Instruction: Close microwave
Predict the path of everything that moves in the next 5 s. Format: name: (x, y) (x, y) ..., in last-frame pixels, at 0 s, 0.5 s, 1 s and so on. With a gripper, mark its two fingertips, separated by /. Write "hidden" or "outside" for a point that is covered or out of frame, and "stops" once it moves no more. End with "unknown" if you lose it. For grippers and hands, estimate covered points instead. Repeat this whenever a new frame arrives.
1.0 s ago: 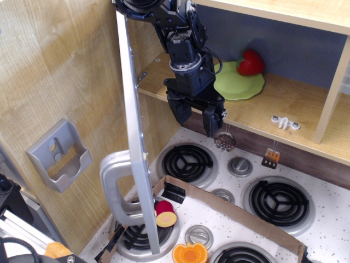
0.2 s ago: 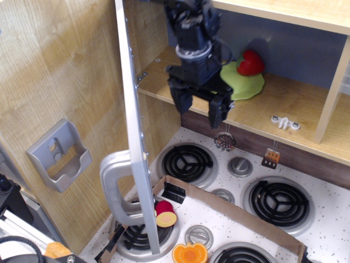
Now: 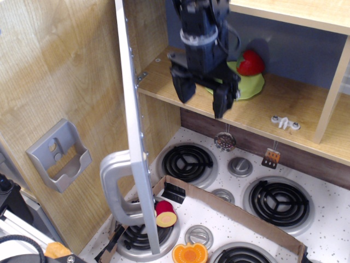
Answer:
grey microwave door: (134, 115) (121, 118) (91, 122) (90, 122) (101, 121) (114, 119) (154, 111) (201, 93) (221, 78) (223, 76) (226, 71)
black robot gripper: (185, 102)/(219, 117) (143, 64)/(176, 80) (113, 30)/(145, 47) (83, 11)/(111, 29) (59, 20)/(83, 41) (58, 41)/(80, 66) (95, 65)/(119, 89) (123, 78)/(150, 102) (157, 76)/(185, 98) (169, 65)/(197, 85) (177, 59)/(204, 79)

